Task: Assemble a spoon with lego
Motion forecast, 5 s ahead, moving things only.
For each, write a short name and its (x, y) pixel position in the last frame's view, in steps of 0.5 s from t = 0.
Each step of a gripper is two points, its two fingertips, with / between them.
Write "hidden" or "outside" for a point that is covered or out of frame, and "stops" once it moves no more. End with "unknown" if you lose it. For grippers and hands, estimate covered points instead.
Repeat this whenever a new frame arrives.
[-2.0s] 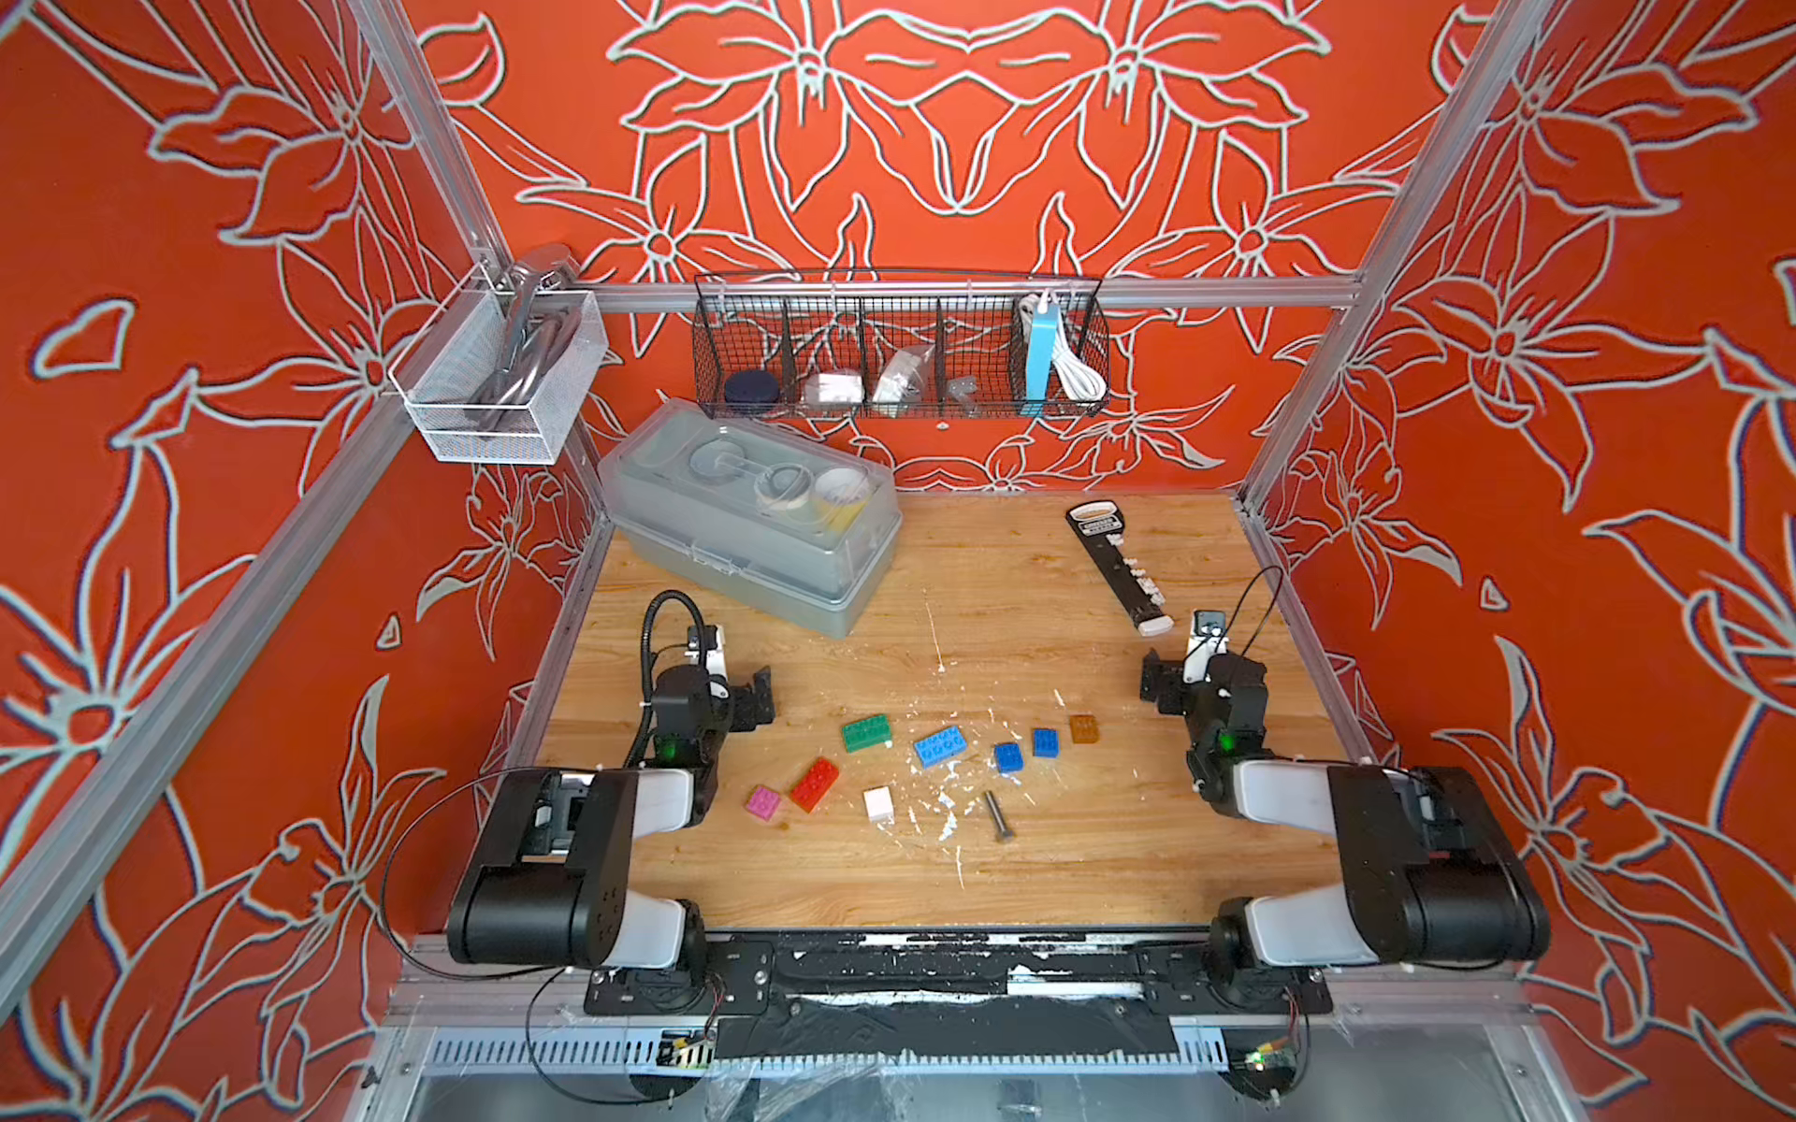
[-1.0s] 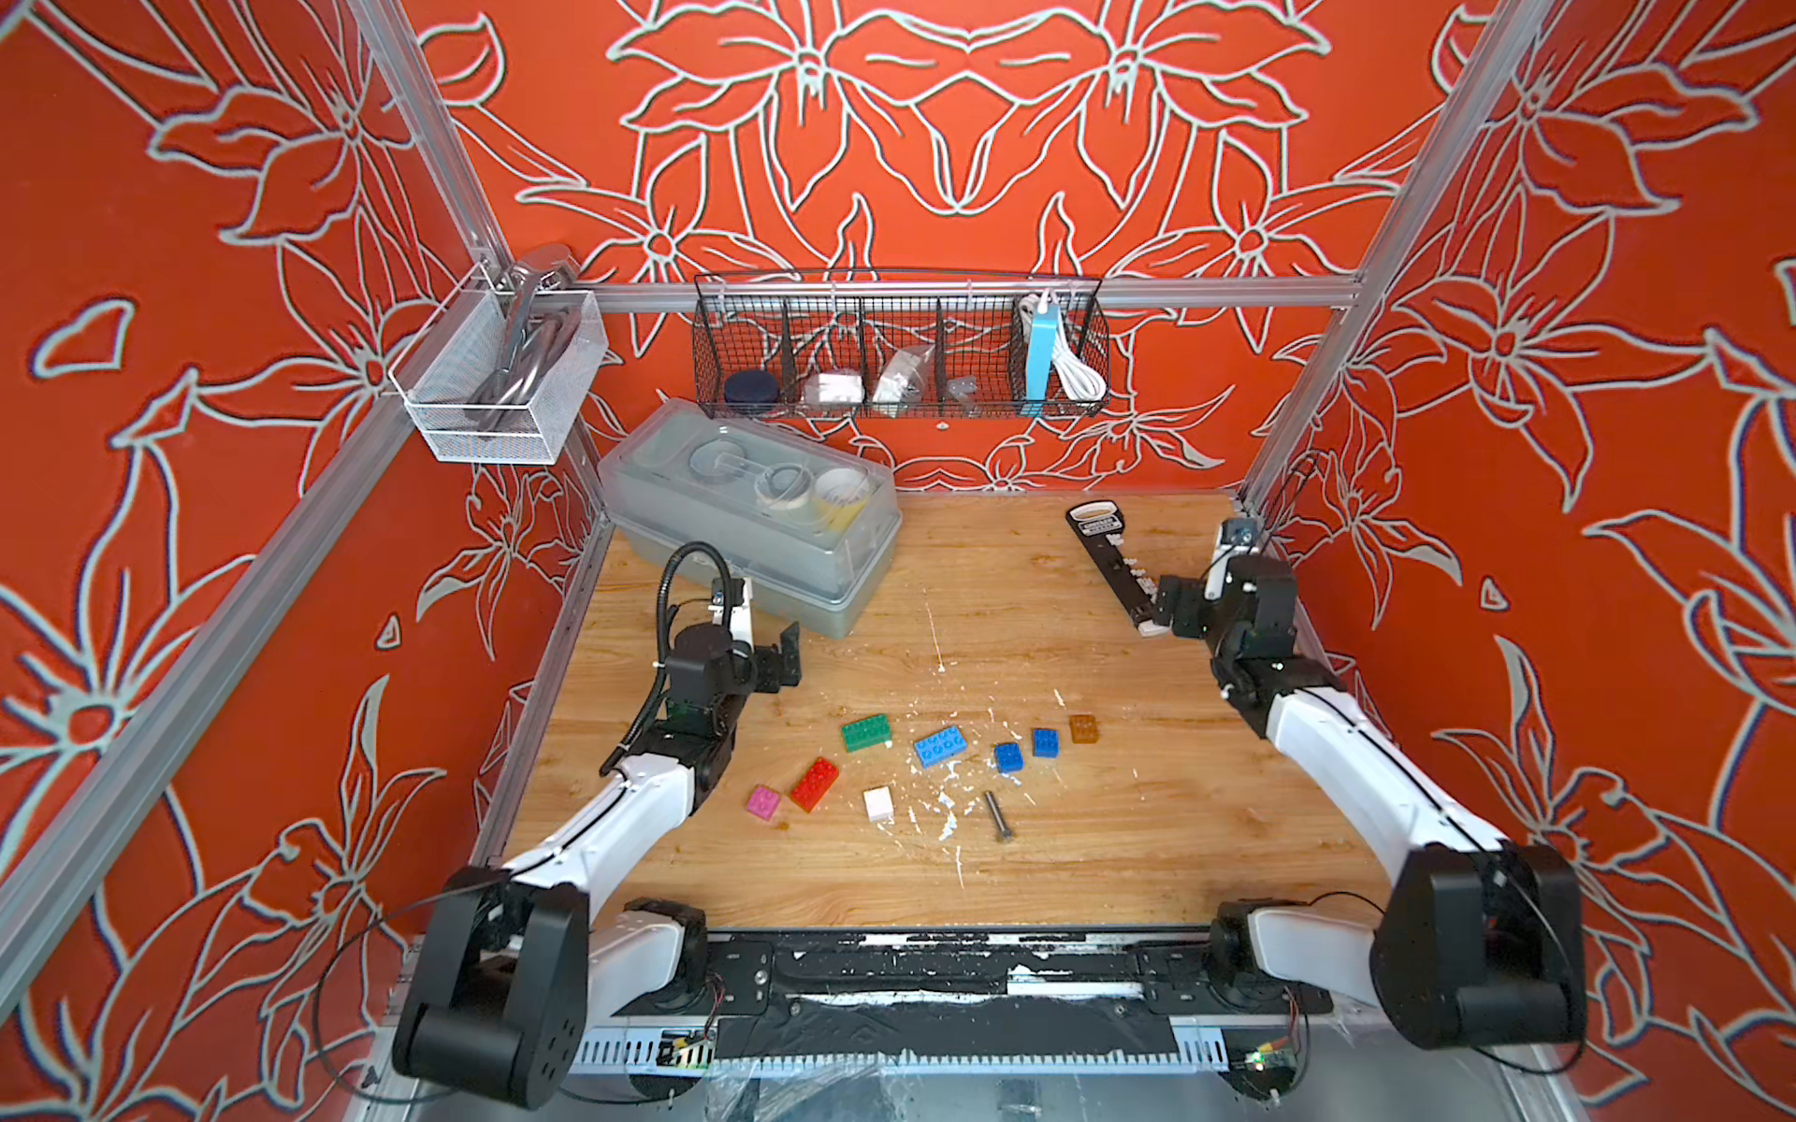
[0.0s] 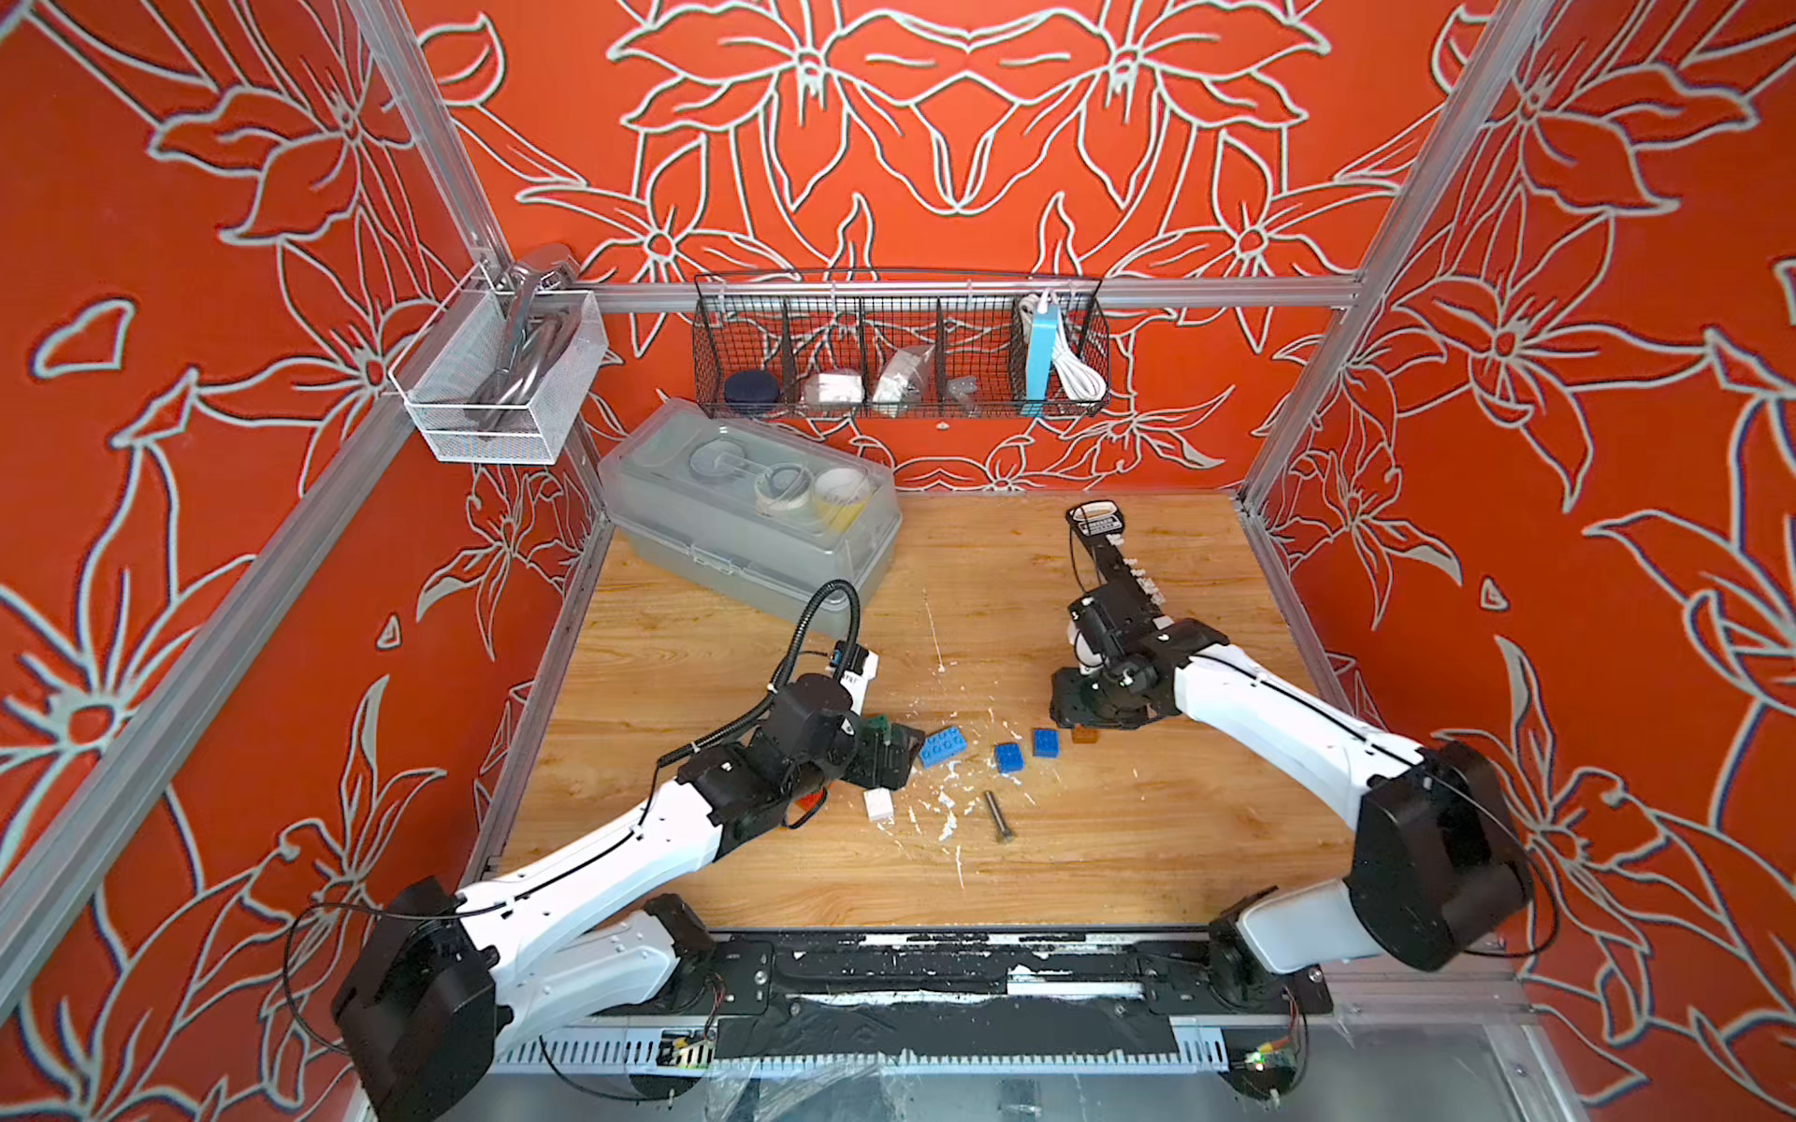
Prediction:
robot's left gripper: (856, 719)/(921, 737) (860, 721)/(924, 739) (861, 721)/(925, 739) (874, 731)/(935, 755) stops
robot's right gripper: (1053, 713)/(1091, 714) (1036, 735)/(1071, 734) (1037, 743)/(1058, 742) (1048, 704)/(1069, 702) (1083, 712)/(1105, 711) (1081, 723)/(1102, 721) (1078, 722)/(1100, 721) (1074, 726)/(1096, 726) (1061, 718)/(1085, 718) (1061, 706)/(1102, 705) (1013, 726)/(1052, 719)

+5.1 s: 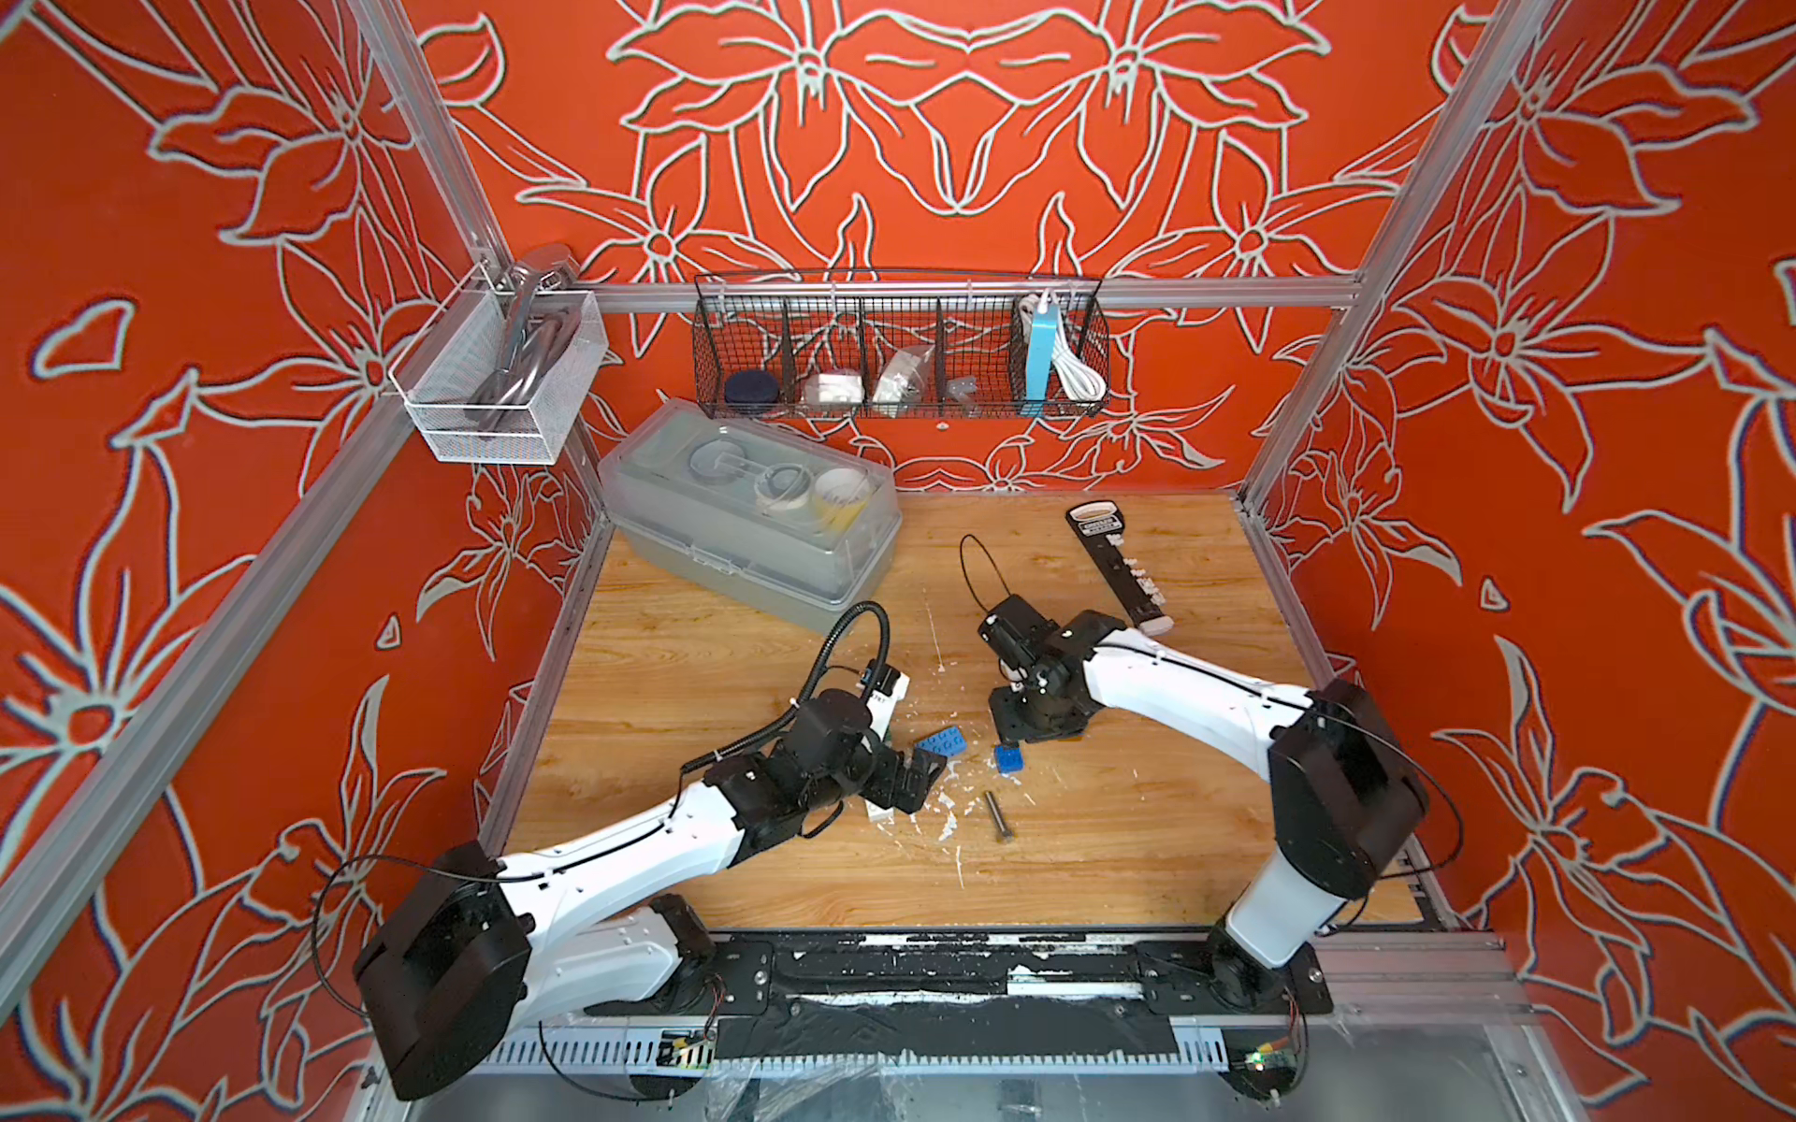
small blue lego brick: hidden (1072, 724) (1072, 724) (1072, 724) (1072, 724) (1072, 724) (1067, 721) (1049, 714) stops
small blue lego brick: (1007, 757) (1007, 757) (1010, 757) hidden (1075, 715) (1072, 718) (1070, 716) (1052, 708) stops
robot's left gripper: (883, 732)/(943, 762) (882, 732)/(942, 762) (883, 732)/(943, 763) (896, 737)/(953, 777) (896, 740)/(952, 779) (896, 741)/(952, 780) (894, 740)/(951, 778) (892, 739)/(949, 777) (889, 738)/(946, 776) (857, 725)/(918, 753) (804, 721)/(868, 729)
robot's right gripper: (1004, 736)/(1042, 729) (995, 755)/(1026, 748) (1004, 755)/(1024, 750) (1050, 699)/(1073, 697) (1072, 707)/(1094, 705) (1065, 711)/(1087, 710) (1061, 714)/(1082, 713) (1042, 704)/(1062, 703) (1024, 729)/(1058, 726) (1022, 707)/(1073, 700) (930, 731)/(988, 707)

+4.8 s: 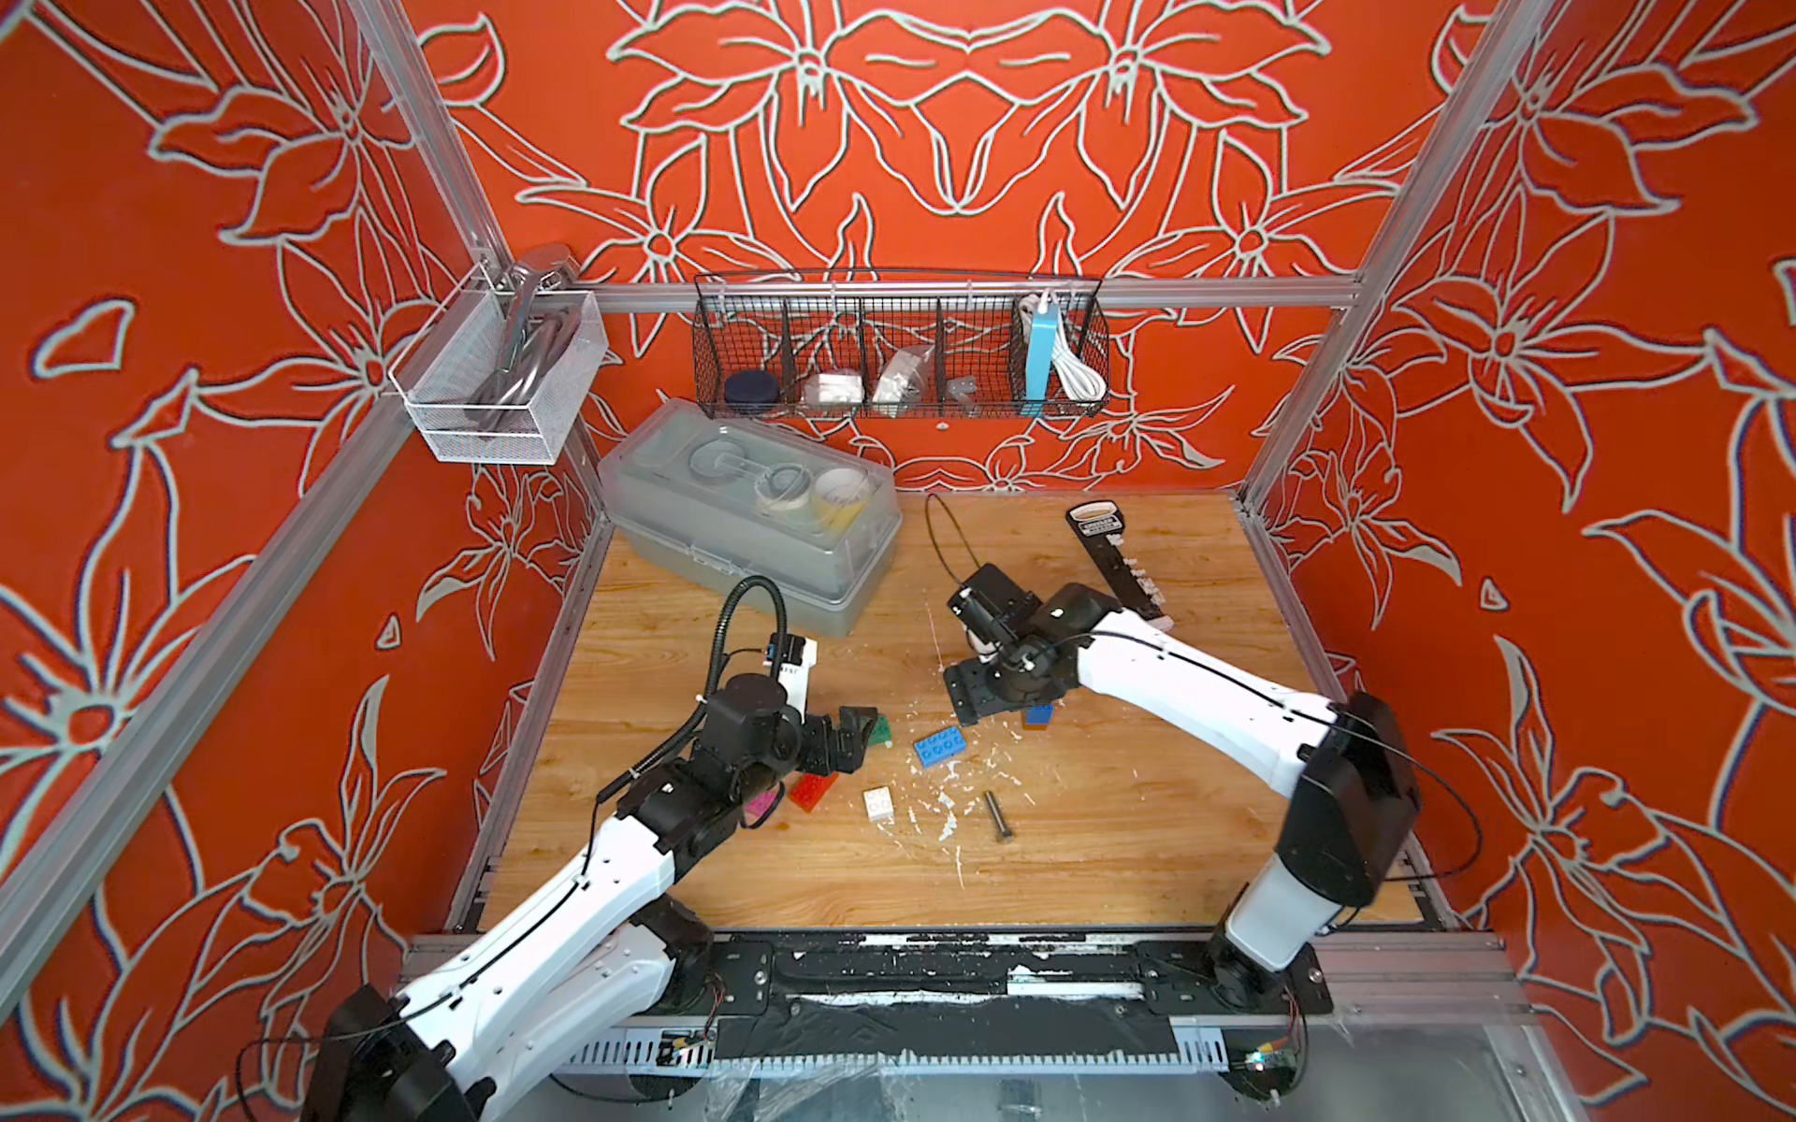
long light blue lego brick: (940, 746) (940, 746) (940, 746) (998, 701) (1038, 682) (1044, 696) (1044, 696) (1044, 696) hidden hidden hidden
robot's left gripper: (810, 704)/(874, 715) (803, 728)/(867, 736) (806, 728)/(869, 736) (851, 745)/(907, 782) stops
robot's right gripper: (958, 707)/(1018, 689) (916, 750)/(969, 723) (919, 755)/(956, 735) (955, 697)/(998, 682) (1024, 687)/(1070, 681) (1020, 690)/(1065, 686) (1019, 692)/(1063, 689) (1015, 694)/(1059, 691) (1011, 689)/(1054, 689) (1003, 677)/(1046, 678) (1004, 669)/(1048, 673)

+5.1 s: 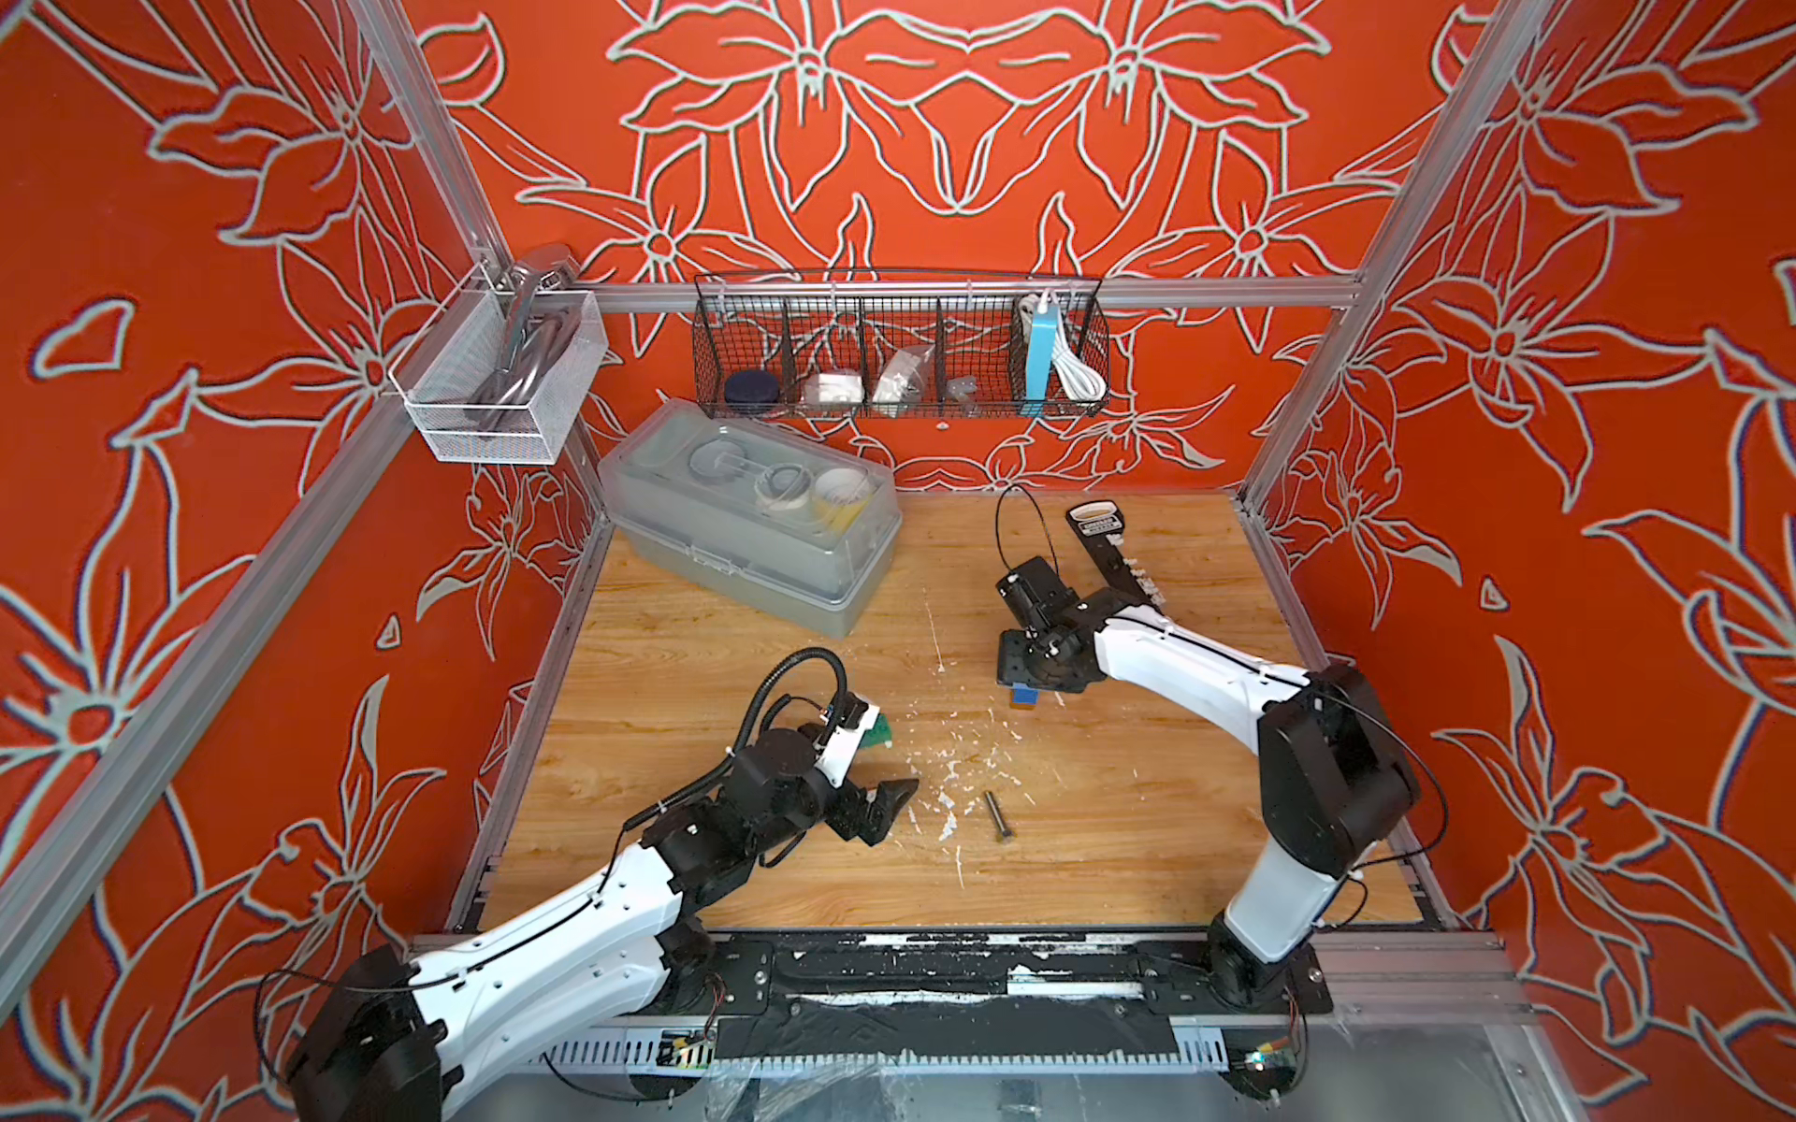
pink lego brick: hidden hidden hidden hidden hidden (763, 802) (763, 802) (763, 802) (763, 805) (794, 772) (934, 748)
robot's left gripper: (860, 740)/(915, 785) (856, 745)/(911, 790) (855, 747)/(910, 791) (842, 751)/(902, 786) (819, 783)/(879, 793) (749, 788)/(812, 786) (737, 805)/(785, 794) (747, 807)/(780, 799) (746, 804)/(775, 799) (772, 754)/(794, 752) (938, 736)/(956, 745)
robot's right gripper: (1009, 673)/(1053, 678) (1012, 683)/(1056, 688) (1016, 693)/(1069, 695) (1022, 692)/(1084, 692) (1036, 669)/(1100, 667) (1042, 664)/(1105, 664) (1041, 655)/(1101, 655) (1047, 646)/(1104, 648) (1050, 649)/(1106, 652) (1071, 650)/(1128, 657) (1098, 667)/(1152, 682)

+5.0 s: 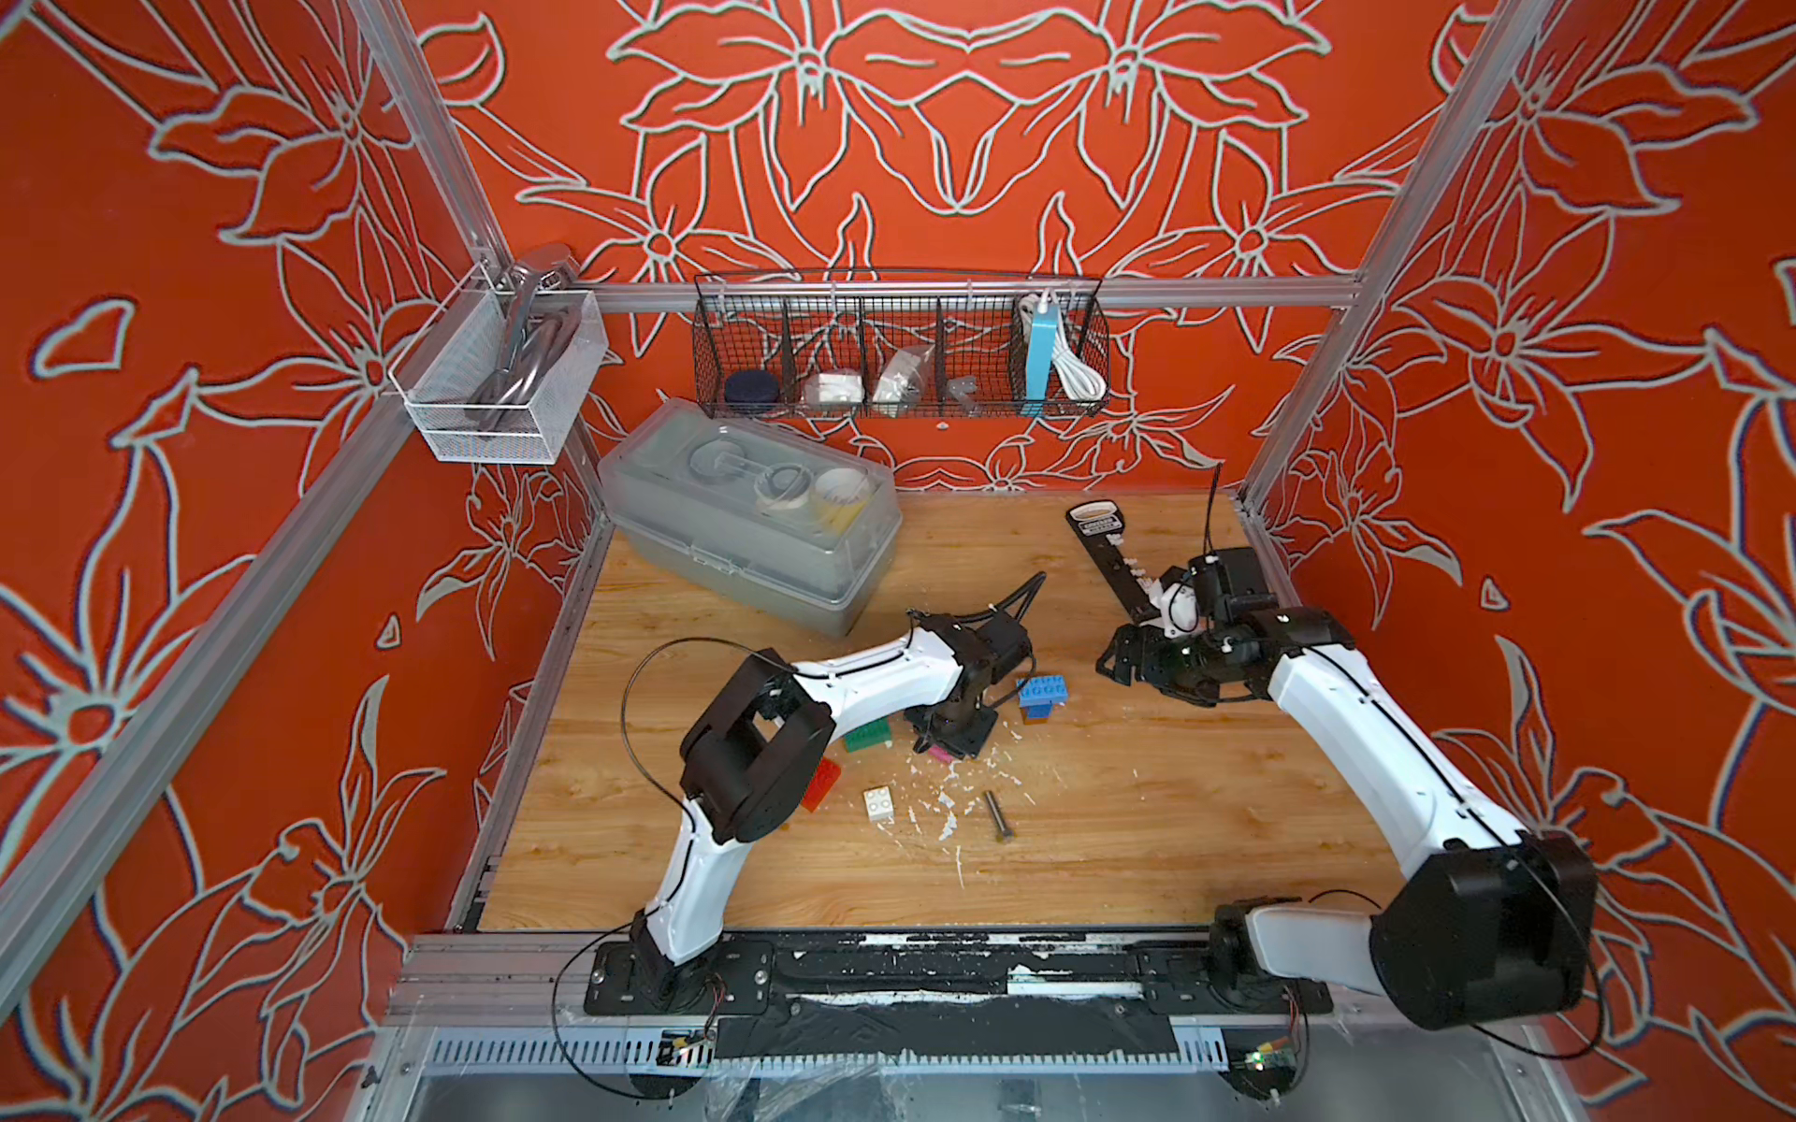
robot's left gripper: (940, 737)/(957, 747) (950, 732)/(979, 750) (949, 726)/(976, 746) (957, 728)/(981, 749) (955, 730)/(977, 749) (950, 736)/(971, 756) (950, 735)/(972, 755) (954, 738)/(968, 751) (972, 714)/(983, 731) (1008, 689)/(1013, 707) (1015, 671)/(1020, 690)
robot's right gripper: (1100, 666)/(1154, 682) (1112, 662)/(1167, 678) (1114, 662)/(1169, 678) (1114, 663)/(1169, 678) (1114, 663)/(1169, 678) (1114, 664)/(1168, 679) (1114, 667)/(1169, 682) (1113, 666)/(1167, 682) (1078, 683)/(1119, 703) (1060, 695)/(1090, 717) (1048, 684)/(1069, 706)

